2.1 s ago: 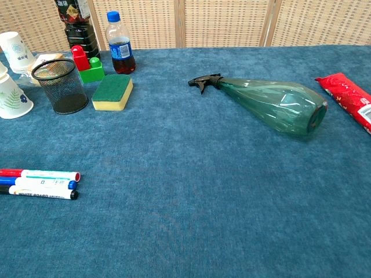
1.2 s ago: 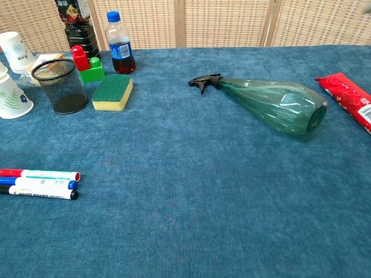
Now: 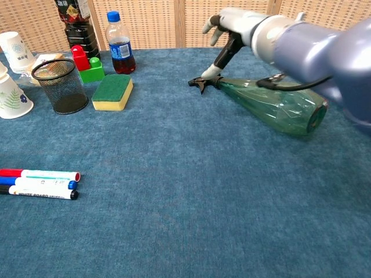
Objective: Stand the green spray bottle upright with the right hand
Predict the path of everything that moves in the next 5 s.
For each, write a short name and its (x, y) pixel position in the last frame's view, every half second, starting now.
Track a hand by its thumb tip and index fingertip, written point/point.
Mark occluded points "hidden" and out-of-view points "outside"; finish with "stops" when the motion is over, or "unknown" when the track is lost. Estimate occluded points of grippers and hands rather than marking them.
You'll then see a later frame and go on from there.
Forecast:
green spray bottle: (271, 103) (271, 103) (271, 103) (272, 103) (276, 104) (281, 105) (280, 108) (268, 103) (270, 71) (272, 58) (280, 58)
right robot hand: (203, 77)/(204, 31) (204, 87)/(203, 43) (221, 90)/(220, 52) (230, 97)/(229, 67) (234, 102)/(237, 75) (238, 104)/(242, 80) (229, 100)/(239, 76) (219, 80)/(231, 58) (233, 25)/(254, 11) (253, 0)/(268, 0) (267, 0)/(280, 0)

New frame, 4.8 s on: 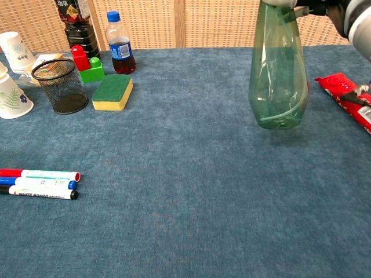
green spray bottle: (278, 59) (282, 56) (283, 61) (283, 65) (283, 65) (284, 65) (292, 66) stops
right robot hand: (264, 0)/(277, 0) (272, 1)/(284, 0) (274, 15)/(289, 2) (277, 26)/(294, 5) (276, 31)/(293, 6) (275, 32)/(293, 5) (276, 31)/(285, 9) (280, 25)/(285, 9) (291, 4)/(283, 10) (301, 1)/(294, 4) (314, 5)/(312, 3)

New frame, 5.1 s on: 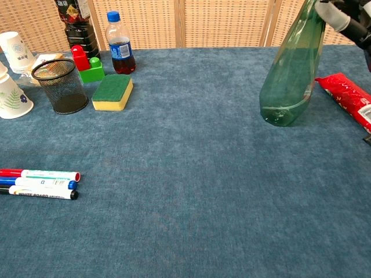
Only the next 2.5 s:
right robot hand: (317, 5)/(316, 3) (341, 2)/(329, 3) outside outside outside outside

